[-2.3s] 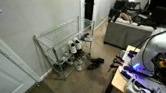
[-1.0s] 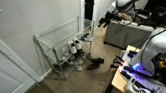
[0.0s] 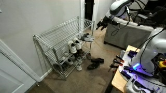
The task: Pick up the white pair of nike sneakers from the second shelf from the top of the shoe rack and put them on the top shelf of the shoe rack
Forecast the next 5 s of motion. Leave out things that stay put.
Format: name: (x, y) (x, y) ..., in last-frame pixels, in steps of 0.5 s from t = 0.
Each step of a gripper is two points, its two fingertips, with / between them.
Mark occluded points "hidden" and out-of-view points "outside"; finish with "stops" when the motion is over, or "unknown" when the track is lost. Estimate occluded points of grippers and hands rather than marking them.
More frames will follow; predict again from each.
gripper: (101, 30)/(97, 30) (99, 34)/(94, 34) (94, 39)/(89, 39) (90, 41)/(85, 42) (92, 47)/(88, 50) (87, 47)/(84, 50) (88, 47)/(85, 50) (87, 45)/(84, 48) (86, 46)/(83, 49) (81, 44)/(78, 47) (80, 45)/(77, 49)

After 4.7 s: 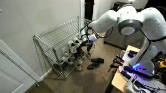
gripper: (80, 45)/(77, 48) (79, 44)/(76, 47) (79, 43)/(75, 46) (77, 43)/(73, 46) (77, 41)/(73, 44) (78, 42)/(74, 44) (79, 44)/(75, 46) (78, 45)/(74, 47) (77, 47)/(74, 48) (76, 47)/(75, 48) (75, 48)/(75, 49)

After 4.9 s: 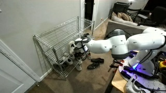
white Nike sneaker: (73, 48) (72, 50) (78, 51) (84, 49) (88, 44) (89, 40) (84, 38) (78, 40) (74, 41) (73, 39) (70, 33)
white Nike sneaker: hidden hidden hidden hidden hidden hidden (100, 33) (94, 34) (88, 36) (87, 34) (82, 29)
gripper: (76, 48)/(75, 48) (76, 50)/(75, 50) (84, 51)/(83, 51) (89, 49)/(88, 49) (93, 44)/(92, 44) (94, 40)/(93, 40) (90, 38)/(89, 38) (84, 41)/(83, 41) (81, 41)/(80, 42) (81, 42)/(80, 42) (76, 30)/(75, 30)

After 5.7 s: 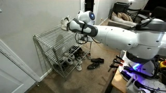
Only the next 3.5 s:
white Nike sneaker: (66, 24) (63, 33) (59, 37) stops
white Nike sneaker: (75, 21) hidden (69, 32) hidden hidden hidden (67, 33) (67, 33)
gripper: (70, 24)/(69, 24) (68, 33)/(67, 33) (64, 36)/(63, 37) (63, 33)/(62, 33) (64, 31)/(61, 33) (65, 29)/(59, 32) (65, 29)/(59, 32) (70, 30)/(64, 33)

